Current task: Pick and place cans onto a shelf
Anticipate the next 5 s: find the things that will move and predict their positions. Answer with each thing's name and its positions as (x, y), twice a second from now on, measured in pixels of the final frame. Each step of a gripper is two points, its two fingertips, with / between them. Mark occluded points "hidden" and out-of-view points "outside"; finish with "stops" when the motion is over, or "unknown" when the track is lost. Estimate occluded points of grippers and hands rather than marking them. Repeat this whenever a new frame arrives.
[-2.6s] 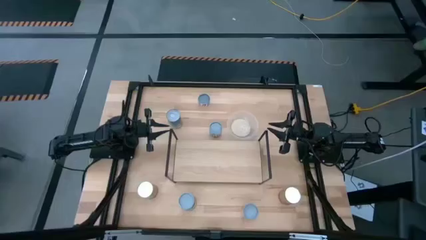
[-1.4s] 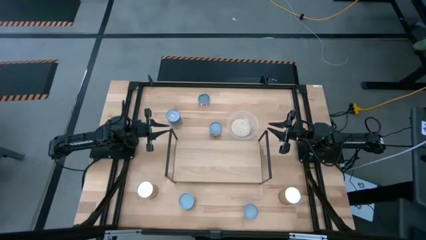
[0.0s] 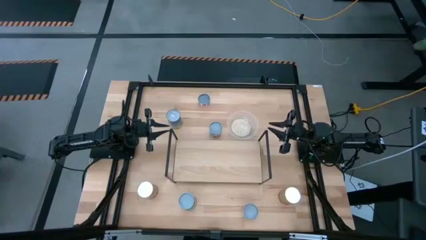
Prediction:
robot's right gripper: (268, 127)/(269, 123) (273, 125)/(275, 115) (279, 116)/(281, 105) (255, 113)/(258, 102) (232, 117)/(235, 107) (216, 123)/(218, 114) (210, 132)/(212, 123) (211, 135)/(212, 127) (212, 137)/(213, 129) (212, 133)/(212, 132) (214, 132)/(214, 132)

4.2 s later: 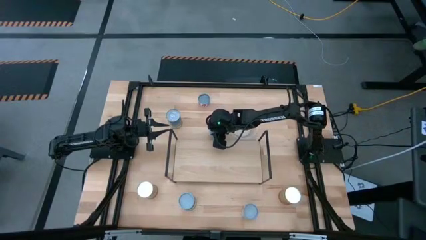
small can with blue lid: (215, 130) (215, 130) (218, 129) (230, 148) (240, 169) hidden hidden hidden hidden hidden hidden
robot's right gripper: (212, 135)/(213, 130) (212, 133)/(212, 132) (217, 131)/(217, 130) (233, 143)/(233, 143) (244, 175)/(244, 174) (248, 177)/(248, 177) (248, 178)/(248, 177) (251, 178)/(250, 176) stops

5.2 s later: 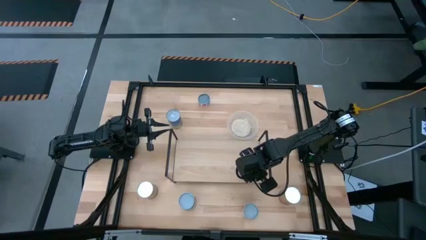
robot's right gripper: (252, 177)/(251, 175) (254, 179)/(250, 173) (251, 177)/(247, 172) (235, 172)/(232, 166) (214, 153)/(213, 146) (207, 117)/(208, 111) (200, 101)/(201, 96) (203, 103)/(204, 98) (203, 103)/(205, 98) (207, 103)/(209, 99) (208, 103)/(209, 99)

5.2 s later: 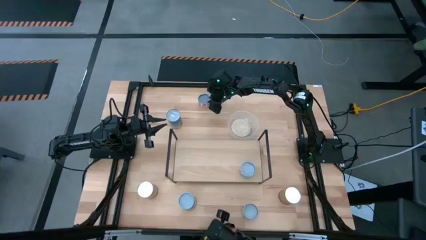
small can with pink and blue label: (204, 101) (204, 100) (205, 100) (210, 98) (215, 95) (218, 91) stops
robot's right gripper: (209, 102)/(210, 98) (208, 101)/(210, 98) (208, 102)/(210, 99) (213, 108)/(215, 105) (215, 108)/(216, 105) (216, 98)/(220, 95) (215, 93)/(219, 91) (215, 94)/(219, 92) (217, 95)/(220, 93) stops

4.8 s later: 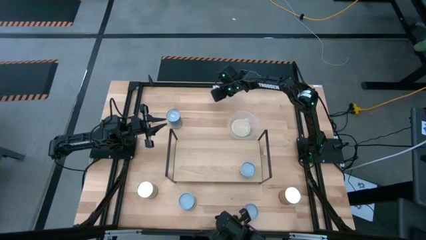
small can with pink and blue label: (218, 89) (217, 89) (217, 89) (217, 89) (216, 89) (216, 89) (214, 89) (209, 91) (206, 91) (207, 92) (208, 95)
robot's right gripper: (219, 95)/(223, 94) (218, 94)/(221, 92) (215, 95)/(218, 93) (215, 95)/(218, 93) (215, 95)/(218, 93) (215, 95)/(218, 93) (216, 94)/(217, 94) stops

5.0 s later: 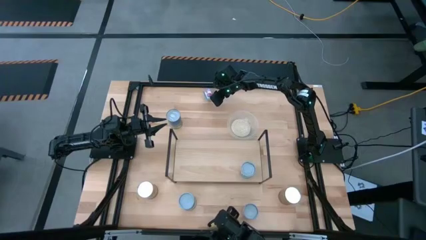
small can with pink and blue label: (208, 95) (209, 96) (209, 96) (208, 96) (207, 96) (207, 96) (207, 96) (206, 93) (204, 106) (203, 137) (204, 157)
robot's right gripper: (212, 99)/(215, 96) (213, 97)/(216, 95) (212, 98)/(215, 95) (209, 102)/(211, 100) (208, 102)/(209, 100) (208, 101)/(209, 100) (210, 99)/(210, 99) (209, 95)/(209, 95) (209, 107)/(209, 107) (210, 144)/(210, 144) (216, 165)/(216, 165)

